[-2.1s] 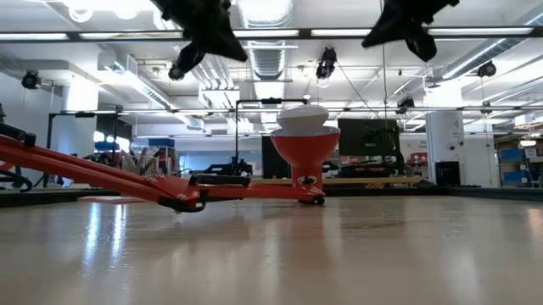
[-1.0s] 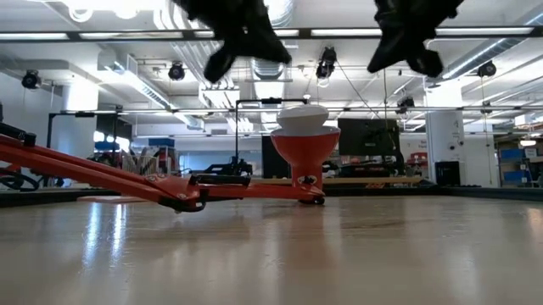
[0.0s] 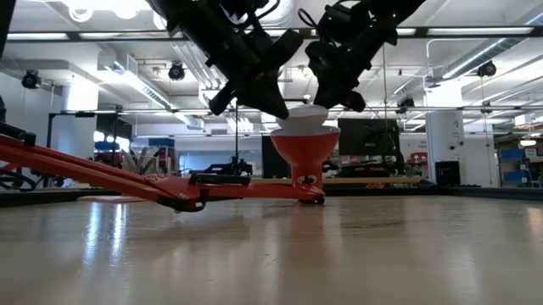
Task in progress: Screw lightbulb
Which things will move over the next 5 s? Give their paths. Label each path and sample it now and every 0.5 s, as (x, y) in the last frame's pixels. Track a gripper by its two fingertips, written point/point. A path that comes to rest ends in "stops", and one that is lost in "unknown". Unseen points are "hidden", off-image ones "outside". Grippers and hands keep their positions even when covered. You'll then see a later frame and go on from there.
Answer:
left gripper: (288, 115)/(285, 119) (266, 106)/(263, 109) (262, 108)/(259, 110) (270, 116)/(267, 119) (272, 111)/(268, 113) (285, 113)/(282, 116) (297, 116)/(294, 120) (295, 117)/(292, 120) (285, 124)/(282, 127) (274, 98)/(270, 100) outside
right gripper: (313, 106)/(316, 109) (320, 102)/(324, 104) (325, 103)/(329, 106) (329, 109)/(332, 111) (328, 109)/(331, 112) (326, 106)/(329, 109) (327, 108)/(331, 110) (331, 112)/(335, 115) (332, 117)/(335, 120) (344, 101)/(348, 104) (347, 43)/(349, 47)

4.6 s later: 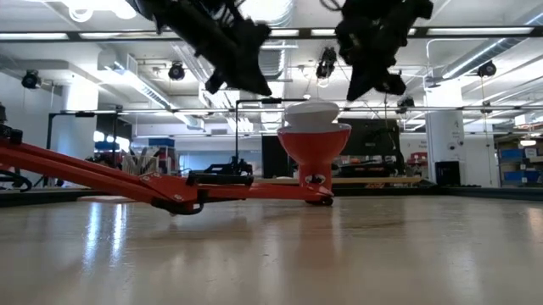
right gripper: (347, 98)/(350, 101) (346, 29)/(349, 33) outside outside (497, 82)/(500, 86) (439, 85)/(441, 90) (414, 88)/(416, 93) stops

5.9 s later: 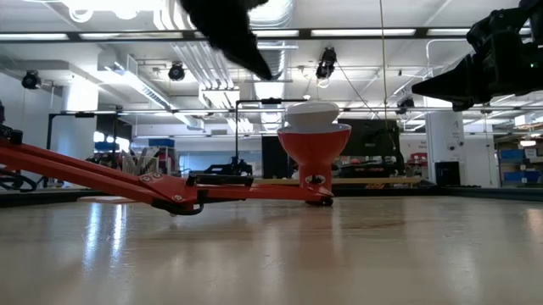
white lightbulb: (312, 121) (314, 122) (316, 122) (303, 126) (303, 126) (303, 126) (303, 126) (303, 126) (299, 126) stops
left gripper: (272, 77)/(268, 80) (289, 103)/(279, 106) (306, 130)/(290, 133) (310, 122)/(285, 126) (322, 70)/(299, 86) (286, 82)/(271, 95) (260, 97)/(252, 107) (272, 123)/(267, 127) (282, 129)/(279, 132) (282, 131)/(279, 134) (277, 131)/(274, 134)
right gripper: (411, 88)/(413, 93) (411, 88)/(413, 93) (411, 88)/(413, 93) (411, 88)/(413, 93) (411, 82)/(412, 87) (371, 93)/(373, 99) (337, 106)/(341, 111) (332, 125)/(335, 129) (321, 129)/(324, 132) (319, 124)/(322, 128) (318, 125)/(320, 129)

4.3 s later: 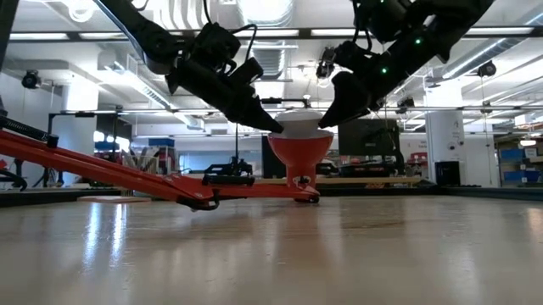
white lightbulb: (300, 126) (298, 126) (293, 127) (290, 127) (291, 127) (291, 127) (290, 127) (289, 127) stops
left gripper: (283, 130)/(281, 133) (280, 132)/(277, 136) (272, 129)/(269, 132) (265, 128)/(263, 130) (264, 131)/(261, 133) (266, 132)/(263, 135) (270, 131)/(267, 135) (268, 132)/(266, 135) (266, 131)/(264, 133) (264, 127)/(262, 130) (263, 124)/(261, 128)
right gripper: (318, 125)/(321, 128) (321, 124)/(323, 127) (313, 128)/(316, 131) (308, 131)/(311, 135) (314, 130)/(316, 133) (314, 128)/(317, 131) (312, 125)/(315, 128) (317, 124)/(320, 128) (315, 122)/(318, 126) (311, 121)/(313, 124) (306, 119)/(309, 122)

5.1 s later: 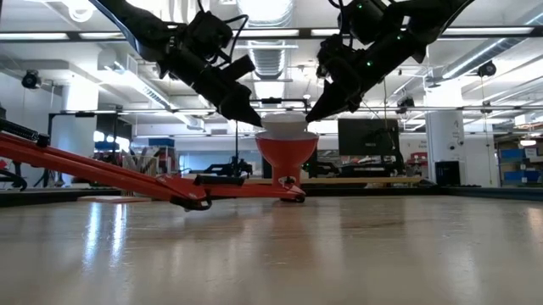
left gripper: (262, 124)/(260, 127) (262, 124)/(260, 126) (259, 116)/(256, 119) (262, 124)/(260, 127) (263, 127)/(260, 131) (261, 125)/(258, 129) (259, 123)/(257, 126) (259, 121)/(257, 124) (264, 120)/(262, 123) (266, 120)/(264, 124) (265, 113)/(262, 116)

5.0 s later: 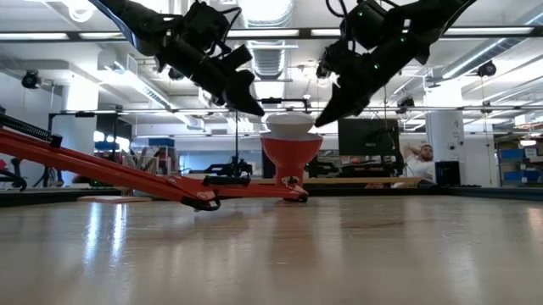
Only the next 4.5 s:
left gripper: (265, 113)/(262, 116) (269, 118)/(266, 121) (267, 119)/(265, 122) (266, 121)/(263, 124) (266, 120)/(263, 123) (268, 118)/(265, 123) (268, 126)/(265, 128) (271, 114)/(268, 118) (263, 120)/(260, 124) (270, 118)/(267, 121)

